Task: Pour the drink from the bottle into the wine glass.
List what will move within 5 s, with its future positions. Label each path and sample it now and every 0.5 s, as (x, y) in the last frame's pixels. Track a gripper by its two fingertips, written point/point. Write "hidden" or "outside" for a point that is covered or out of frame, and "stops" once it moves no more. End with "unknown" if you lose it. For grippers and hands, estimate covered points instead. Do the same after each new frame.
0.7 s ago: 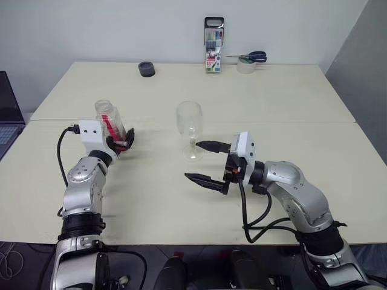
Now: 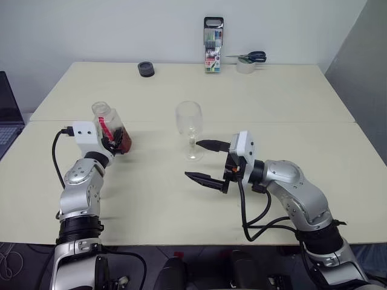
clear plastic bottle with red label: (113, 127) (142, 102) (159, 88) (159, 89) (158, 86) (159, 81) (159, 76) (159, 72) (156, 71) (155, 67) (155, 66)
left gripper: (122, 128)/(103, 127) (152, 105)/(134, 97) (170, 94)/(156, 80) (162, 99)/(161, 80) (158, 97)/(162, 76) (158, 92)/(163, 71) (157, 86)/(163, 65) (157, 83)/(163, 62) (154, 82)/(160, 60) (153, 77)/(159, 56) (154, 77)/(160, 55)
right gripper: (195, 143)/(184, 173) (209, 130)/(194, 155) (218, 120)/(199, 142) (216, 121)/(198, 143) (215, 122)/(197, 144) (217, 122)/(199, 145) (223, 121)/(207, 145) (233, 117)/(218, 142) (232, 118)/(216, 143) (231, 119)/(215, 144) (230, 121)/(214, 146)

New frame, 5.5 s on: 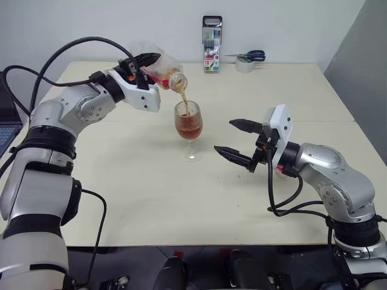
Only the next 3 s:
clear plastic bottle with red label: (155, 65) (158, 76) (139, 84) (121, 121) (123, 130) stops
left gripper: (154, 76)/(161, 54) (158, 85)/(162, 63) (151, 88)/(130, 82) (131, 120)/(109, 120) (132, 129)/(111, 127) (135, 139)/(110, 135) (137, 150)/(109, 144)
right gripper: (229, 122)/(213, 147) (223, 118)/(208, 144) (211, 123)/(196, 152) (198, 134)/(184, 163) (197, 134)/(182, 163) (207, 137)/(191, 162) (220, 140)/(201, 159)

